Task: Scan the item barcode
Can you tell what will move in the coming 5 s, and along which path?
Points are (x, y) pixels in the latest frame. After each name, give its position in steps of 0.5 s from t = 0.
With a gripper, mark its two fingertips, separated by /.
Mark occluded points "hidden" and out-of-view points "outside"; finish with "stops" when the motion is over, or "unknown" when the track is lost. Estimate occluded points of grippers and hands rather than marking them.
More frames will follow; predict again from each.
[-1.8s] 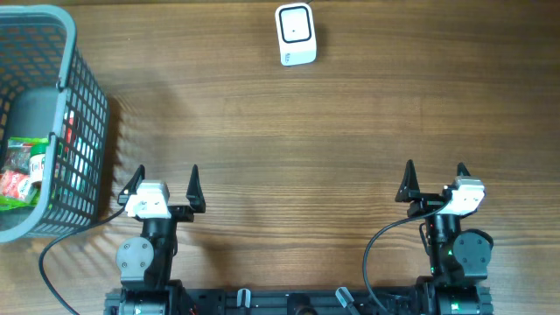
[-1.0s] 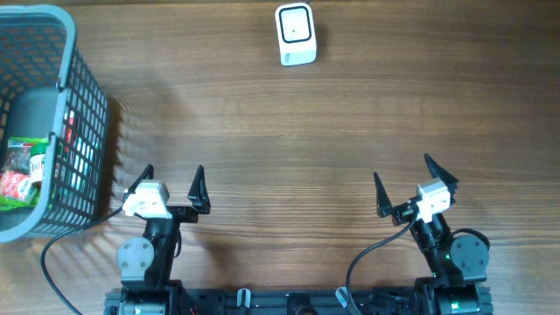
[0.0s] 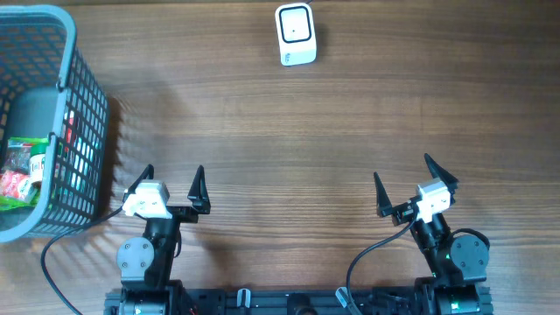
robot's left gripper: (153, 166)/(198, 167) (153, 166)/(198, 167) (153, 166)/(198, 167) (153, 166)/(198, 167) (156, 166)/(201, 168) (113, 140)/(171, 141) (59, 58)/(131, 49) outside outside (23, 173)/(57, 145) (39, 173)/(61, 154)
robot's right gripper: (375, 174)/(422, 156) (375, 174)/(422, 156) (375, 174)/(422, 156) (375, 175)/(422, 156) (379, 170)/(428, 151) (401, 160)/(462, 139) (378, 87)/(428, 69) (360, 101)/(401, 91) stops

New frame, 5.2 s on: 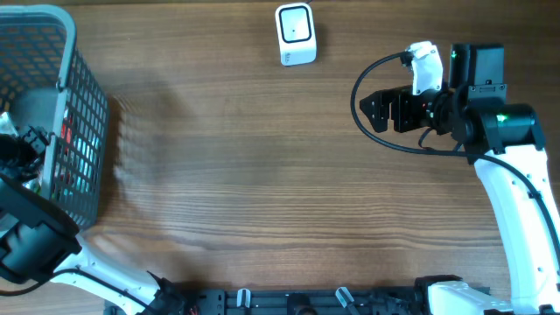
small jar with green lid: (37, 171) hidden hidden hidden hidden (285, 109) (296, 136) hidden hidden (253, 110) (255, 106)
robot's left gripper: (41, 173)/(65, 152) (52, 173)/(69, 158) outside outside/(19, 29) (173, 79)/(202, 76) (278, 105)/(303, 107) (288, 128)/(310, 132) (269, 141)/(289, 148) (260, 130)/(279, 139) (246, 109)/(261, 121) (255, 93)/(267, 107)

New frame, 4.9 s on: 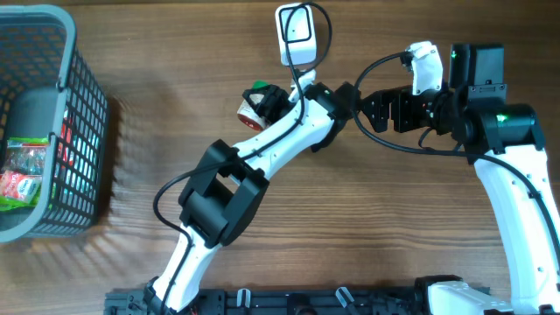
small jar with green lid: (255, 106) hidden hidden (299, 151) (297, 151) (311, 153) stops
robot's left gripper: (249, 94)/(262, 108) (276, 121)/(293, 134) (277, 135)/(311, 151) (266, 128)/(306, 131) (283, 143)/(320, 144) (298, 155)/(329, 162) (300, 143)/(338, 153) (304, 146)/(332, 153) (298, 144)/(326, 152) (299, 146)/(327, 155) (302, 149)/(325, 157)

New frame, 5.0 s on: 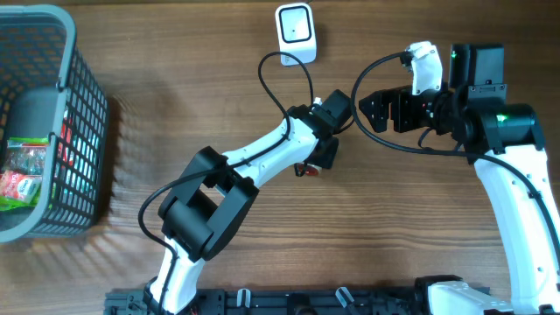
small jar with green lid: (314, 155) hidden hidden (306, 153) stops
robot's left gripper: (302, 149)/(325, 157) (278, 141)/(301, 148) (281, 138)/(304, 141) (291, 145)/(326, 148) (255, 89)/(297, 88) outside outside (11, 207)/(27, 167) (26, 200)/(35, 170) (21, 182)/(22, 179) outside

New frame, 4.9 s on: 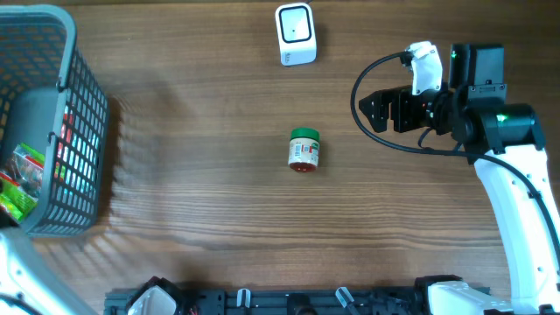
small pink and red packet: hidden hidden hidden (218, 165) (203, 198) (205, 208) stops
green snack bag: (23, 182) (23, 182) (23, 182) (23, 182) (23, 182) (23, 182) (23, 182) (24, 179) (28, 172) stops
robot's left gripper: outside (92, 106)/(96, 102) (233, 148)/(243, 145) (232, 124)/(251, 118) (223, 125)/(265, 118) outside/(12, 46) outside/(1, 155) (5, 208)/(29, 170) (25, 182)/(25, 182) outside outside/(18, 122)

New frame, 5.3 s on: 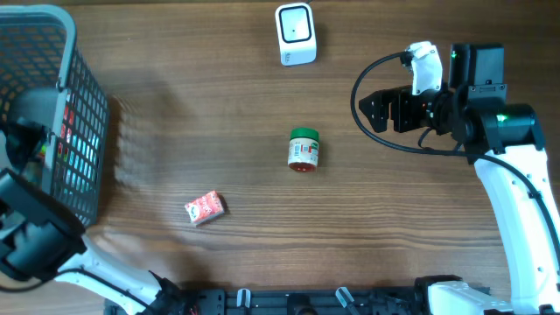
green snack bag: (33, 168) hidden hidden (68, 118) (190, 130) (245, 163) (255, 170) stops
robot's left gripper: (21, 182)/(45, 145) (35, 180)/(47, 163) (24, 152)/(24, 152) (54, 96)/(54, 96) (218, 137)/(218, 137) (239, 163)/(275, 159) (219, 122)/(220, 122) (220, 226)/(220, 226) (222, 202)/(222, 202) (212, 200)/(213, 200) (205, 231)/(207, 230)

